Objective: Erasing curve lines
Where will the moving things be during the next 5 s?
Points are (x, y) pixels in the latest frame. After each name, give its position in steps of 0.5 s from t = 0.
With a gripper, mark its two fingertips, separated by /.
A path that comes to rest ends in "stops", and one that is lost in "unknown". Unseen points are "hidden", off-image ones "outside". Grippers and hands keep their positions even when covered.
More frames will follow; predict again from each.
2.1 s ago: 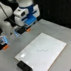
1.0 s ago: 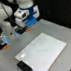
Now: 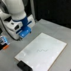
gripper: (22, 40)/(30, 33) (20, 46)/(28, 40) (18, 52)/(26, 45) (19, 56)/(26, 49) (20, 60)/(27, 52) (20, 62)/(27, 54) (18, 64)/(26, 56) (17, 65)/(25, 57) (16, 66)/(24, 58) (17, 66)/(25, 58) (18, 68)/(26, 60)

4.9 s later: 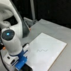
black whiteboard eraser: (25, 66) (25, 66) (25, 66) (25, 66) (25, 66) (25, 66) (25, 66) (26, 66) (24, 64) (21, 62) (23, 60)
gripper: (18, 68)/(26, 59) (19, 69)/(27, 61) (20, 70)/(28, 61) (20, 70)/(28, 62) (21, 70)/(28, 62) outside/(28, 63) (22, 70)/(27, 64) (23, 70)/(27, 65) (20, 67)/(25, 62) (17, 63)/(22, 59) (19, 61)/(25, 57)

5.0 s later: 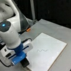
black whiteboard eraser: (23, 60) (27, 55) (28, 50) (28, 50) (30, 49) (31, 48) (32, 47) (32, 48) (32, 48) (32, 48) (33, 49)
gripper: (19, 61)/(25, 57) (23, 55)/(30, 52) (25, 50)/(31, 48) (25, 50)/(31, 47) (26, 49)/(32, 46) (28, 47)/(34, 45) (28, 46)/(34, 45) (28, 47)/(34, 46) (29, 47)/(35, 46) (30, 48)/(35, 46) (30, 48)/(35, 47)

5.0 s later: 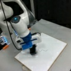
black whiteboard eraser: (33, 49) (33, 49) (33, 50) (33, 51) (35, 51) (38, 51) (41, 51) (44, 50) (47, 50) (51, 48) (51, 48)
gripper: (30, 48)/(35, 47) (30, 48)/(35, 47) (30, 49)/(35, 47) (31, 50)/(36, 49) (33, 51)/(38, 49) (35, 50)/(40, 49) (38, 50)/(43, 48) (41, 50)/(46, 48) (45, 49)/(50, 47) (48, 48)/(53, 46) (51, 47)/(56, 45)

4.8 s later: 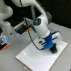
black whiteboard eraser: (53, 48) (49, 47) (43, 45) (37, 44) (32, 47) (29, 52) (28, 58) (28, 61) (28, 63) (28, 65) (28, 67)
gripper: (50, 47)/(55, 45) (50, 47)/(55, 45) (39, 45)/(44, 43) (35, 45)/(40, 43) (29, 48)/(33, 44) (25, 55)/(29, 51) (25, 61)/(29, 55) (25, 63)/(29, 58) (24, 66)/(29, 60) (25, 67)/(30, 62) (25, 69)/(30, 63)

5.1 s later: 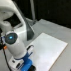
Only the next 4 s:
gripper: (25, 69)/(30, 64) (26, 69)/(30, 64) (25, 70)/(30, 64) (25, 70)/(30, 65) outside/(32, 63) (24, 70)/(32, 61) (22, 62)/(31, 54) (24, 55)/(33, 47) (26, 49)/(34, 42)

